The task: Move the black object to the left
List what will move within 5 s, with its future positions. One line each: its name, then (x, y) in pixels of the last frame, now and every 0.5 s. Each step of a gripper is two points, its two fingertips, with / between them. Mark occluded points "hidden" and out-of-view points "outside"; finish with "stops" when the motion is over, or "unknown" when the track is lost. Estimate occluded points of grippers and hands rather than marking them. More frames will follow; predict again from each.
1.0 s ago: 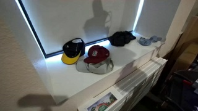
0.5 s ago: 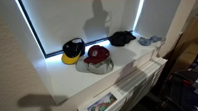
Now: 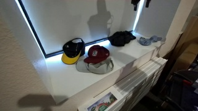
black cloth: (122, 38) (122, 38) (122, 38) (122, 38) (122, 38) (122, 38) (122, 39) (121, 38) (121, 35) (120, 29) (114, 31)
gripper: (146, 7)/(136, 10) (140, 25)/(130, 27) (136, 27)/(127, 29) (129, 32)/(121, 31) (128, 35)/(121, 33) (126, 41)/(120, 38) (124, 44)/(119, 42) (123, 44)/(120, 43) (121, 33)/(121, 33) (122, 11)/(121, 11) (112, 10)/(112, 10)

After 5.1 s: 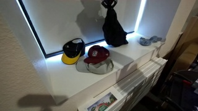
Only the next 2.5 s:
black cloth: (114, 31) (109, 38) (102, 38) (96, 31) (94, 34) (93, 52)
dark red cap: (97, 55) (97, 55) (96, 55) (92, 57) stops
gripper: (110, 12)/(110, 12) (100, 25)/(100, 25) (91, 22)/(91, 22) outside outside (93, 7)/(86, 7)

